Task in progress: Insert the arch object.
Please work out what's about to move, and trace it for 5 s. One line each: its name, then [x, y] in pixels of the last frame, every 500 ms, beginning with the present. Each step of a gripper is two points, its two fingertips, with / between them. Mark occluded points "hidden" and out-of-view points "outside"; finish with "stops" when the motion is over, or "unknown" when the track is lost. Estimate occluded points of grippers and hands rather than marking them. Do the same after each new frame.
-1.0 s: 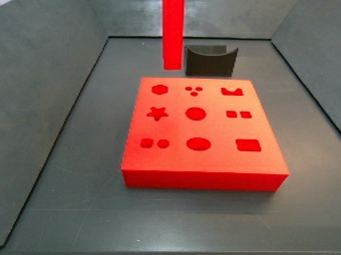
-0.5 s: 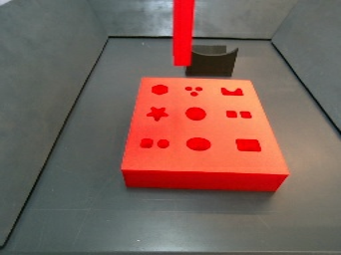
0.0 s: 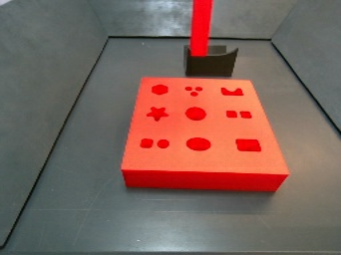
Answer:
red arch peg: [202, 11] [216, 17] [230, 21] [245, 24] [255, 27] [259, 29] [263, 31] [262, 30] [256, 29] [249, 39] [248, 40]
gripper: outside outside outside outside outside [277, 1]/outside [275, 9]/[265, 3] [273, 9]/[266, 3] [265, 7]/[261, 0] [257, 20]/[254, 13] [256, 22]/[251, 14]

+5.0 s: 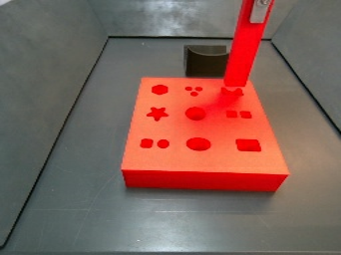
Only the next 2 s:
red arch peg: [248, 40] [243, 52] stops
gripper: [256, 22]/[251, 14] [253, 34]/[247, 26] stops

